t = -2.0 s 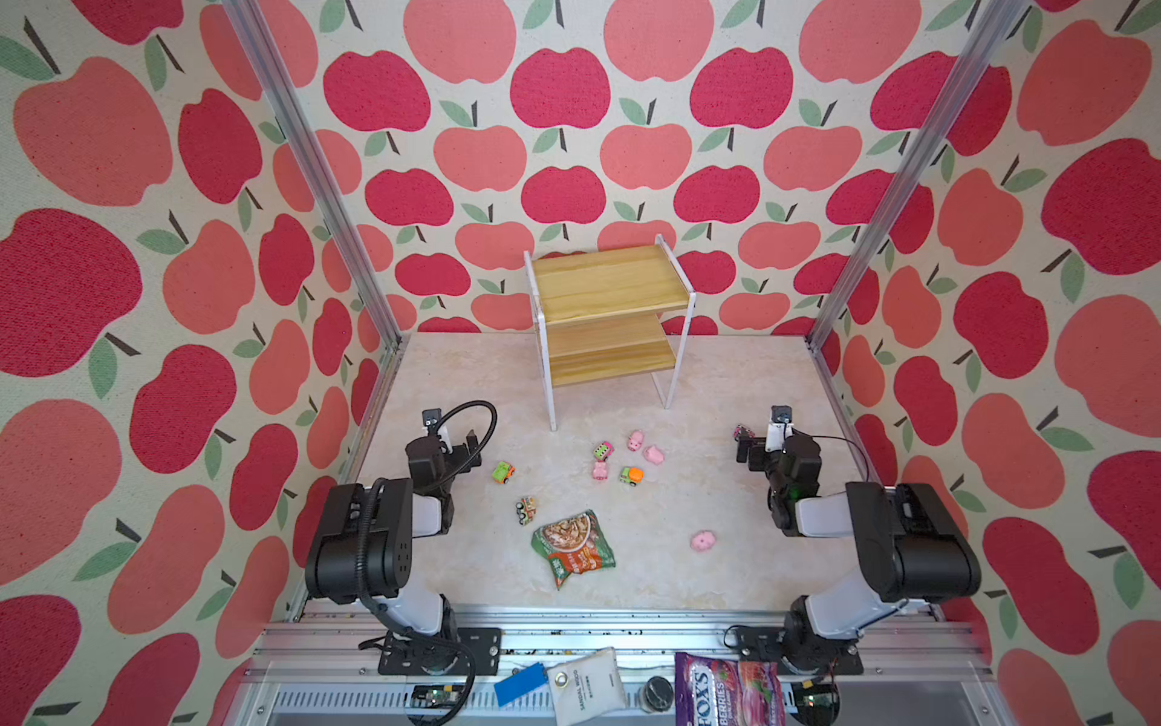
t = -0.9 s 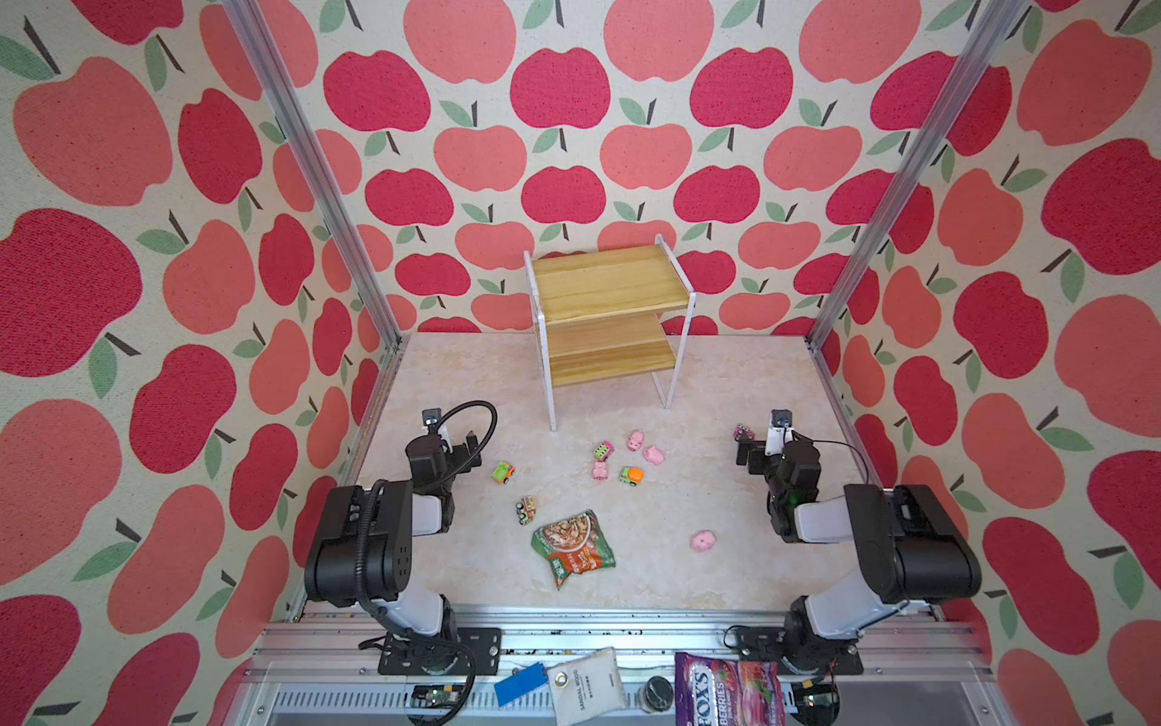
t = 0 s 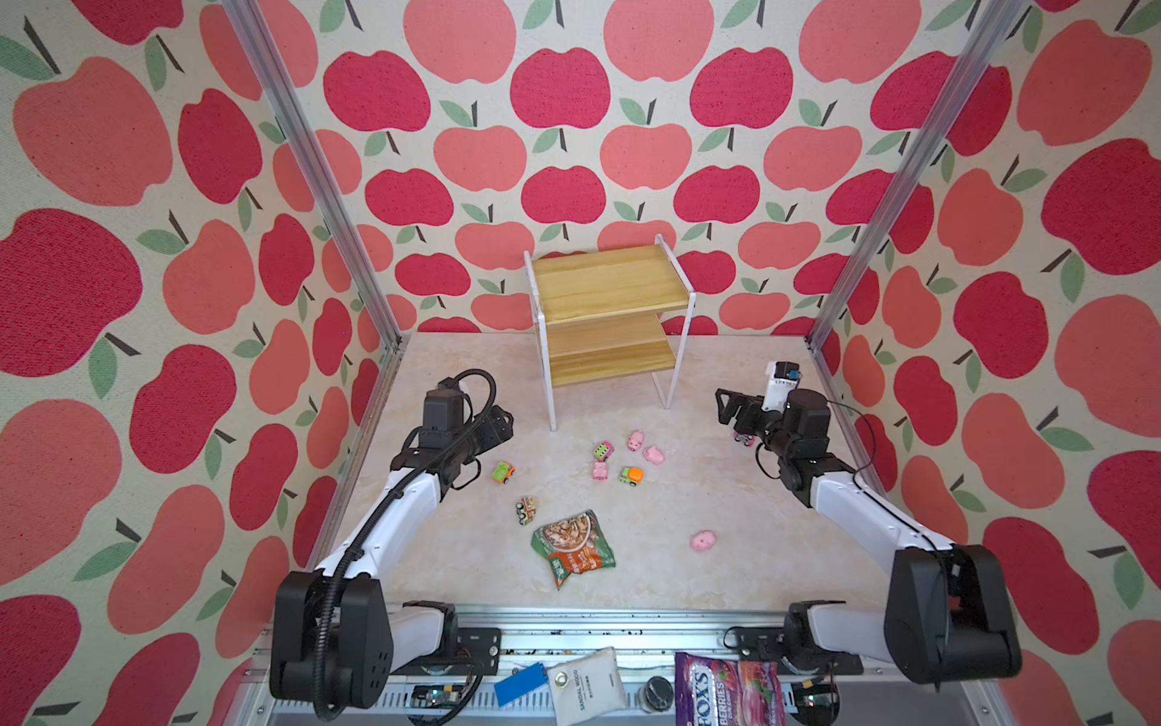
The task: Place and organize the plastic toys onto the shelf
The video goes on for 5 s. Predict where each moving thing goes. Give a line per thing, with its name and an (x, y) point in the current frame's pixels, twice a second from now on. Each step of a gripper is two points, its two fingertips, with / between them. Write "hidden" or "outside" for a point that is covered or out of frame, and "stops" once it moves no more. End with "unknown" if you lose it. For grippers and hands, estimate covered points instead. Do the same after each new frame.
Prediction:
pink toy pig: (600, 470) (600, 470) (600, 470) (600, 470) (600, 470) hidden hidden hidden hidden (561, 472) (561, 472)
robot's left gripper: (482, 433)/(512, 418) (545, 422)/(559, 417) (539, 389)/(546, 385) (512, 387)/(530, 377) (493, 408)/(527, 401) (490, 427)/(524, 423) (484, 424)/(517, 420) (474, 423)/(507, 417) stops
robot's right gripper: (718, 392)/(755, 399) (704, 390)/(737, 398) (700, 398)/(733, 404) (648, 437)/(684, 431) (610, 469)/(643, 450) (588, 476)/(610, 460) (596, 477)/(606, 469) (571, 472)/(577, 469) (542, 485)/(550, 482) (551, 478)/(569, 473) (572, 469)/(592, 461)

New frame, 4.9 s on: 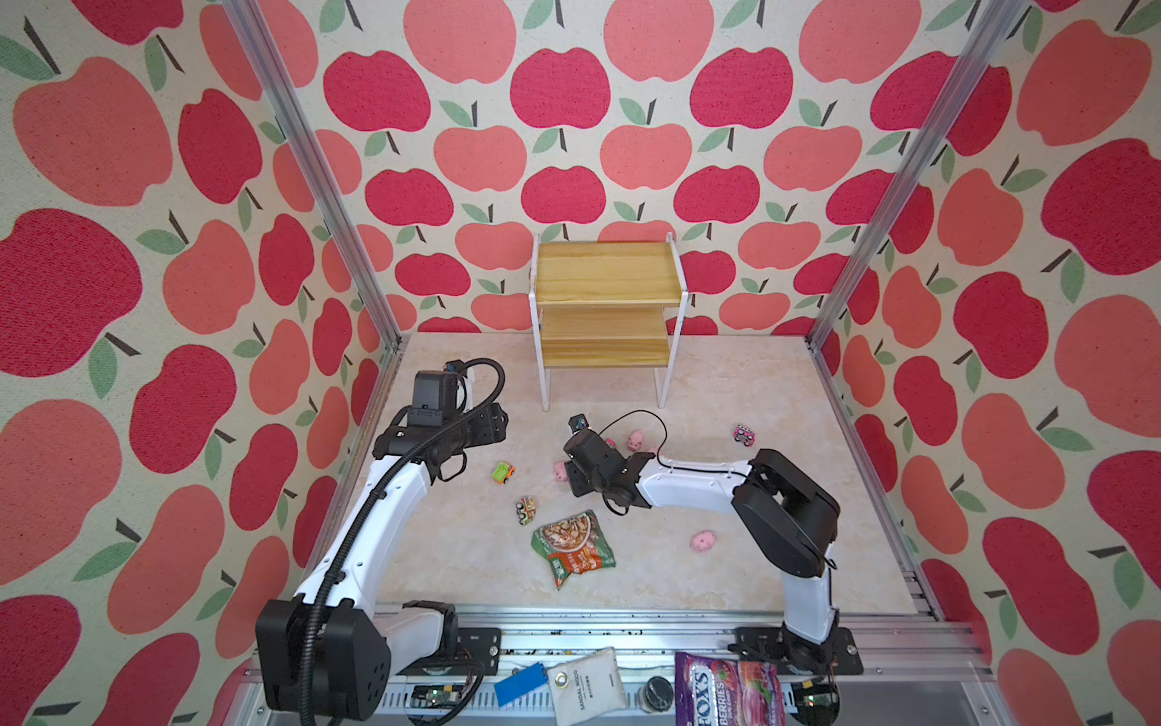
pink toy pig: (561, 472) hidden hidden hidden (561, 472) (570, 476) (570, 476) (571, 476) (568, 472) (566, 462) (561, 389)
robot's right gripper: (569, 469)/(589, 462) (567, 478)/(585, 466) (553, 478)/(566, 466) (566, 467)/(567, 467) (563, 462)/(564, 462) (572, 468)/(580, 466) (578, 484)/(599, 469) (572, 489)/(590, 471) (565, 479)/(574, 470) (566, 470)/(571, 466) (560, 393)/(565, 390)

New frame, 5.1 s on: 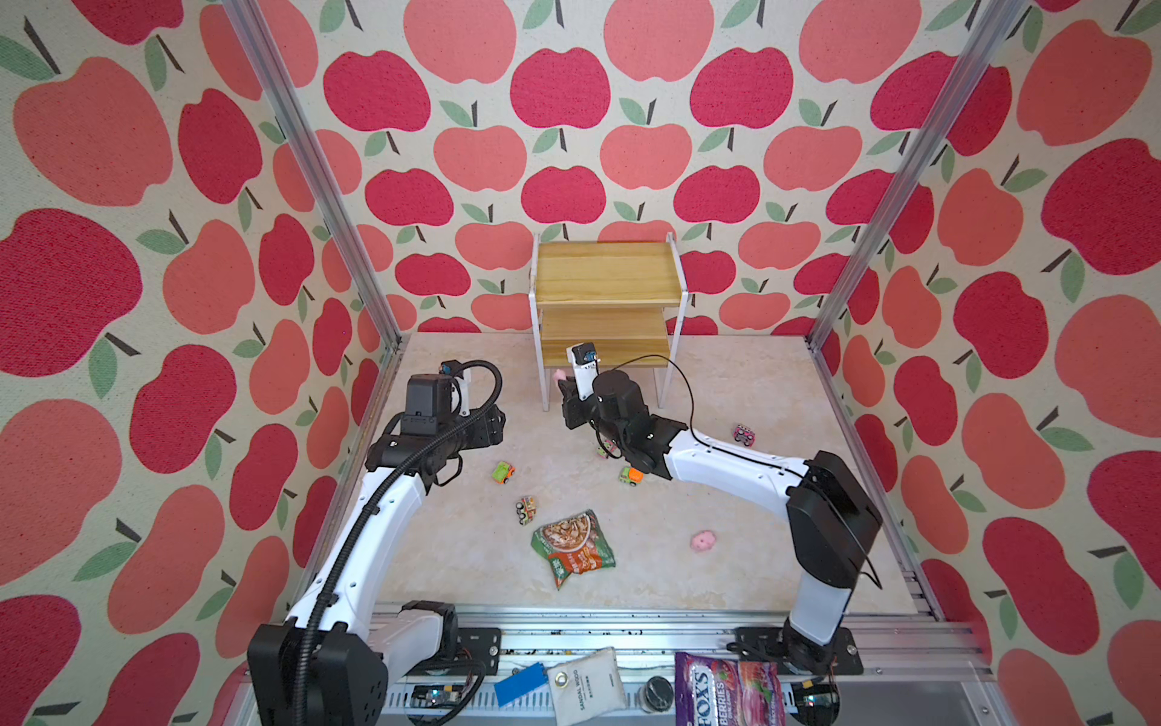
pink toy pig: (561, 378) (566, 358) hidden hidden (555, 345) stops
robot's left gripper: (469, 422)/(504, 417) (469, 420)/(503, 416) (465, 417)/(500, 412) (464, 416)/(498, 411) (459, 415)/(494, 409) (459, 416)/(494, 410) (500, 424)/(534, 425) (518, 433)/(551, 438) (538, 446)/(571, 455) (604, 454)/(634, 466) (627, 433)/(653, 442)
robot's right gripper: (560, 383)/(566, 380) (560, 359)/(567, 358) (552, 348)/(559, 348) (548, 347)/(561, 348) (548, 353)/(573, 351) (586, 404)/(616, 397) (658, 473)/(690, 465) (665, 473)/(690, 474) (652, 431)/(676, 435) (700, 439)/(724, 443) (700, 443)/(724, 445)

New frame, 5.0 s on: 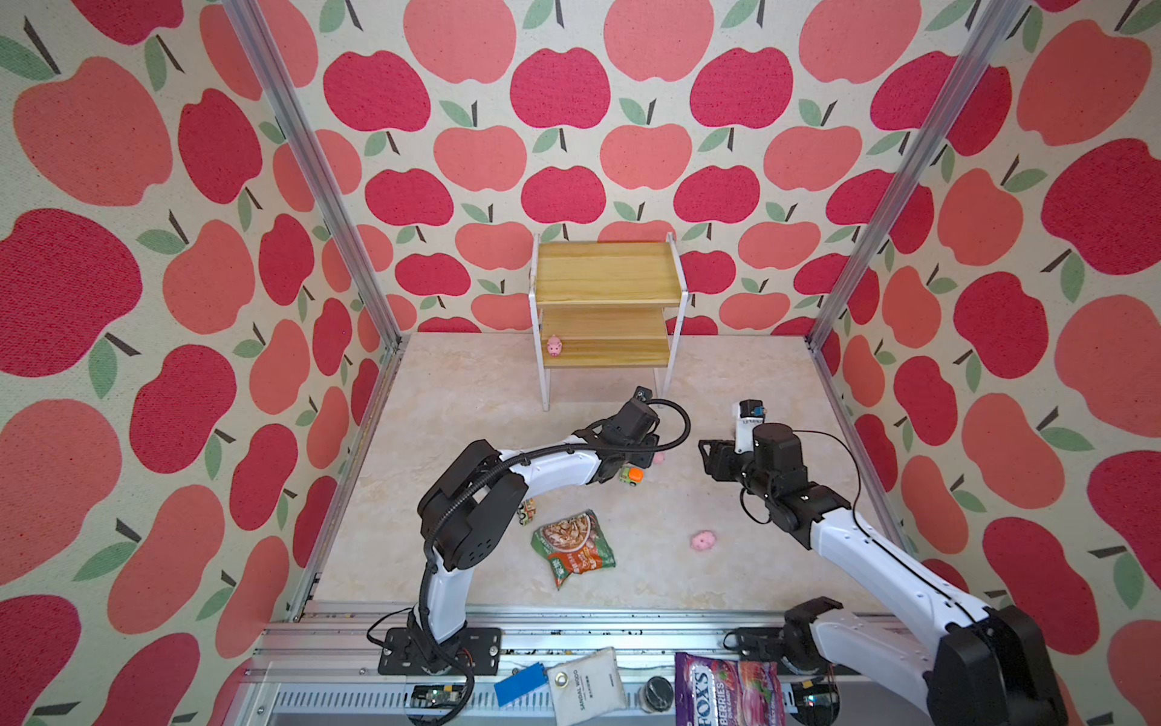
robot's left gripper: (627, 433)/(653, 442) (624, 431)/(647, 440) (631, 433)/(650, 439) (634, 433)/(643, 436) (599, 435)/(608, 438) (568, 450)/(577, 452) (563, 448)/(579, 449) (562, 449)/(582, 451) (563, 458)/(581, 460) (571, 458)/(574, 459) (568, 443)/(571, 443)

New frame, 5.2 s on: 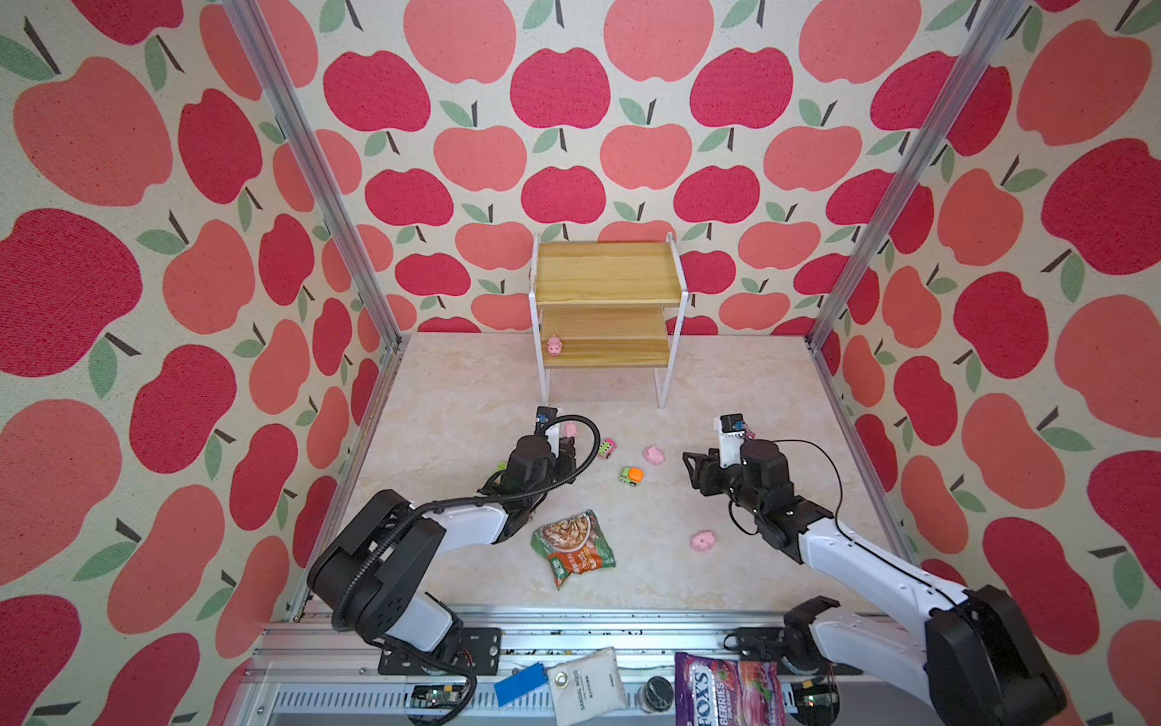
pink toy pig: (568, 432) (582, 395) (587, 366) (587, 355) (586, 347) stops
robot's left gripper: (571, 440)/(573, 440) (585, 407)/(587, 407) (590, 374)/(592, 375) (588, 362)/(590, 362) (588, 355)/(590, 355) (587, 353)/(589, 354) (584, 351)/(591, 352) (572, 360)/(597, 365) (559, 382)/(592, 389) (512, 405)/(558, 411) (488, 427)/(533, 429)
robot's right gripper: (684, 456)/(708, 453) (683, 455)/(707, 452) (680, 456)/(703, 452) (676, 458)/(699, 454) (675, 458)/(698, 454) (675, 458)/(698, 454) (675, 458)/(697, 454) (673, 459)/(696, 454) (672, 460)/(697, 455) (662, 466)/(688, 460) (647, 453)/(673, 449)

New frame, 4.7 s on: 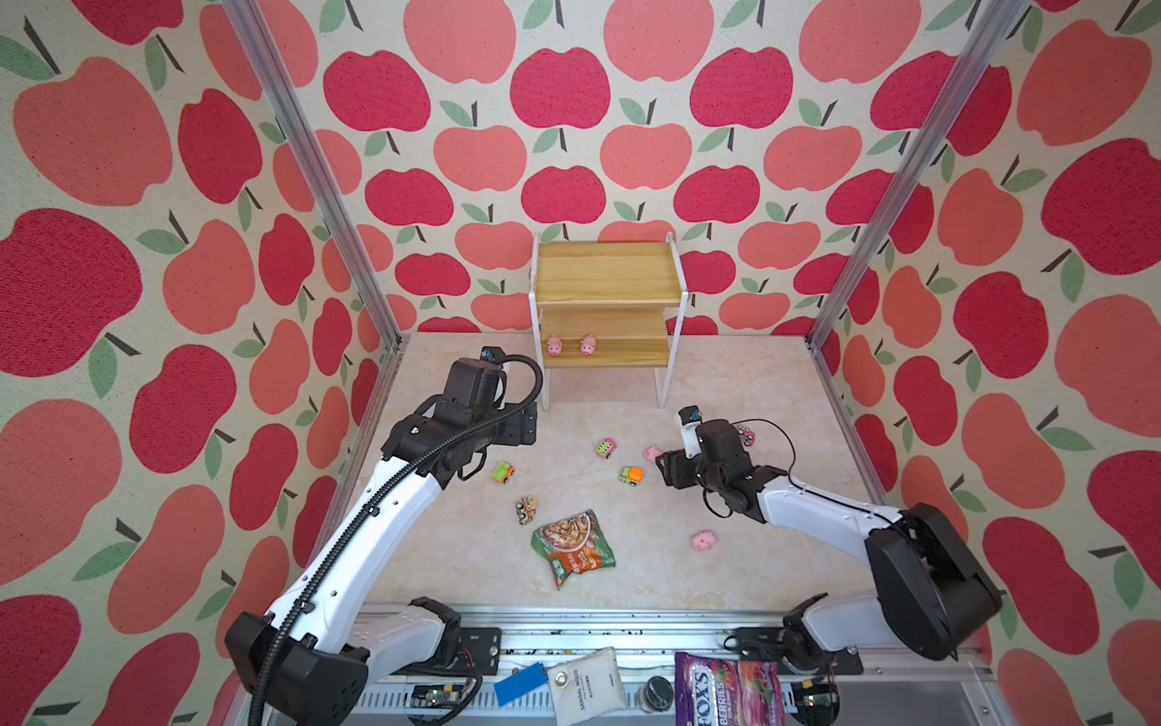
robot's left gripper: (488, 412)/(536, 415) (496, 427)/(539, 429) (504, 431)/(545, 433) (503, 430)/(544, 433) (504, 431)/(545, 434) (508, 432)/(548, 436) stops
robot's right gripper: (657, 461)/(682, 455) (645, 449)/(672, 450) (641, 440)/(669, 451) (646, 452)/(662, 459) (658, 461)/(675, 460) (669, 469)/(700, 458) (680, 476)/(713, 466) (693, 469)/(727, 461) (685, 447)/(718, 442) (676, 436)/(712, 434) (670, 471)/(699, 469)

